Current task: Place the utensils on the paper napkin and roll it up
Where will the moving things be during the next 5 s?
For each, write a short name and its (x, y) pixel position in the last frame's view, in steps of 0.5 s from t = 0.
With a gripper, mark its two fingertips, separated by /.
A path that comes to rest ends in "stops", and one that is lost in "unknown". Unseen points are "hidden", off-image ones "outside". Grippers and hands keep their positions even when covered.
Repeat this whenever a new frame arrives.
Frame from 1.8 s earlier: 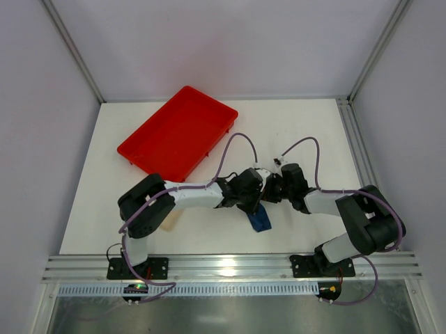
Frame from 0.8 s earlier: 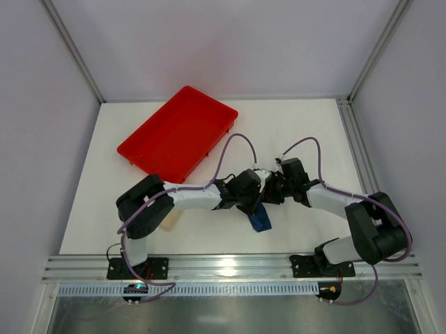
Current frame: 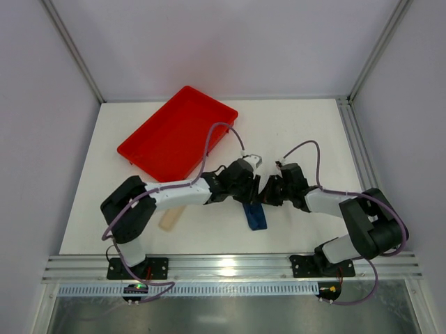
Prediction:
blue napkin roll with orange utensils: (253, 208) (252, 207) (253, 207) (255, 207) (255, 207) (248, 211) (244, 212) (245, 212) (247, 212) (249, 212) (251, 213)
robot's left gripper: (251, 196)/(258, 199) (258, 183)/(262, 183) (255, 189)/(257, 190) (254, 189)/(257, 189) (253, 187)/(258, 189) (241, 182)/(246, 183) (231, 206)/(235, 206) (236, 208)/(239, 208) (239, 209)/(242, 209) (242, 210)/(246, 211) (247, 211)/(250, 211)
robot's right gripper: (256, 200)/(256, 200) (255, 199)/(255, 199) (258, 200)/(258, 200) (262, 200)/(263, 200) (262, 199)/(262, 199) (255, 204)/(255, 204) (249, 206)/(249, 206) (249, 205)/(249, 206) (253, 201)/(262, 203) (260, 212)/(264, 213) (255, 210)/(258, 210)

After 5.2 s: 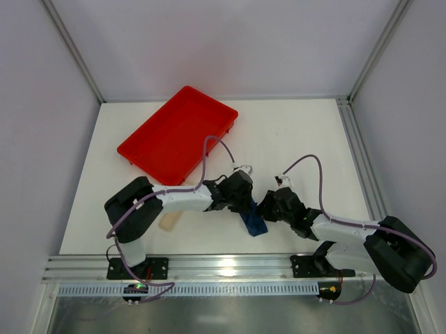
blue napkin roll with orange utensils: (251, 213) (252, 212) (254, 211) (259, 209) stops
robot's left gripper: (248, 210)/(252, 211) (250, 209)/(254, 210) (250, 208)/(254, 209) (255, 206)/(259, 207) stops
robot's right gripper: (255, 210)/(257, 210) (254, 210)/(256, 210) (256, 211)/(261, 211) (256, 215)/(262, 215) (250, 218)/(258, 216) (248, 222)/(255, 220) (256, 222)/(256, 222) (256, 221)/(257, 222) (261, 219)/(268, 221) (260, 212)/(269, 215) (259, 211)/(267, 214)

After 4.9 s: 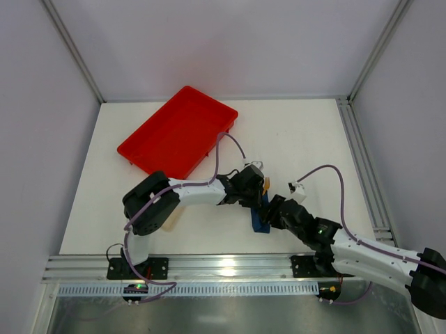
blue napkin roll with orange utensils: (261, 208) (261, 208) (263, 209) (261, 211) (259, 212) (257, 210) (256, 211) (256, 213) (256, 214) stops
robot's left gripper: (258, 207)/(262, 207) (258, 207)/(262, 207) (258, 206)/(263, 207) (256, 208)/(265, 208) (257, 210)/(266, 211) (257, 200)/(267, 202) (259, 216)/(265, 217) (261, 223)/(267, 225) (261, 224)/(267, 226) (259, 227)/(265, 230) (258, 229)/(264, 232)
robot's right gripper: (259, 211)/(267, 214) (258, 211)/(267, 214) (269, 216)/(269, 216) (272, 219)/(272, 219) (273, 219)/(273, 219) (270, 218)/(270, 218) (268, 218)/(268, 218) (269, 218)/(269, 219) (273, 211)/(279, 215) (271, 194)/(274, 194) (254, 203)/(255, 203)

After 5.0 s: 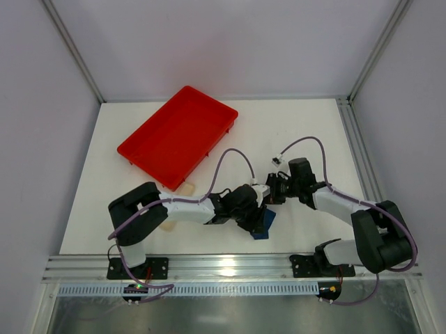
robot's left gripper: (258, 228)/(264, 232) (256, 229)/(262, 234) (258, 220)/(265, 224) (258, 226)/(264, 229) (258, 227)/(264, 230) (258, 228)/(264, 231) (255, 229)/(261, 232) (253, 230)/(259, 233) (251, 230)/(257, 233) (249, 230)/(255, 233) (248, 229)/(256, 232)
robot's right gripper: (254, 201)/(255, 201) (259, 213)/(260, 213) (257, 213)/(258, 213) (259, 212)/(260, 213) (258, 198)/(267, 199) (255, 209)/(265, 209) (255, 210)/(263, 209) (254, 213)/(259, 212) (251, 215)/(258, 214) (256, 214)/(257, 214) (256, 211)/(256, 211)

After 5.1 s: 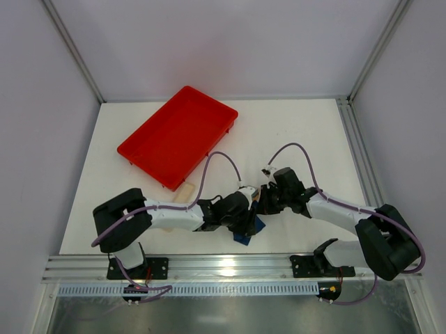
blue napkin roll with orange utensils: (250, 221) (250, 221) (250, 221) (248, 222) (247, 222) (245, 222) (245, 218) (249, 209) (256, 193) (261, 178) (260, 179)
robot's left gripper: (248, 229)/(255, 233) (248, 230)/(255, 233) (248, 230)/(255, 233) (247, 230)/(254, 233) (246, 231)/(253, 234) (244, 231)/(251, 234) (244, 210)/(257, 215) (220, 200)/(233, 202) (229, 204)/(241, 207) (234, 182)/(243, 185) (248, 184)/(249, 188)
robot's right gripper: (255, 212)/(256, 211) (252, 213)/(259, 212) (249, 212)/(254, 211) (248, 214)/(251, 213) (246, 215)/(251, 214) (246, 216)/(247, 215) (248, 208)/(249, 208) (254, 200)/(254, 200) (259, 190)/(259, 190) (266, 172)/(267, 172) (266, 179)/(266, 179)

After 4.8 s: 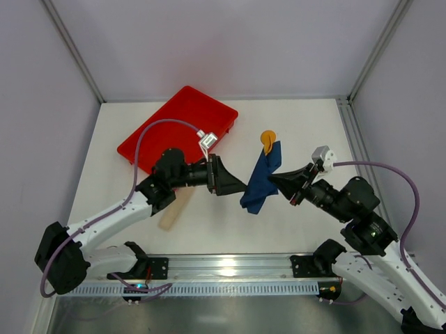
blue napkin roll with orange utensils: (262, 176) (259, 183) (259, 184) (259, 184) (258, 176) (253, 165) (248, 158) (247, 155) stops
robot's left gripper: (242, 183)/(247, 187) (254, 189)/(252, 194) (263, 194)/(261, 197) (266, 195)/(265, 196) (265, 189)/(265, 189) (255, 173)/(257, 173) (252, 164)/(254, 164) (253, 161)/(254, 161) stops
robot's right gripper: (268, 175)/(268, 175) (265, 181)/(265, 181) (265, 182)/(265, 182) (264, 183)/(264, 183) (264, 183)/(277, 168) (254, 185)/(268, 179) (252, 188)/(260, 183) (246, 185)/(252, 182) (247, 183)/(251, 181) (245, 184)/(247, 182) (243, 187)/(247, 185)

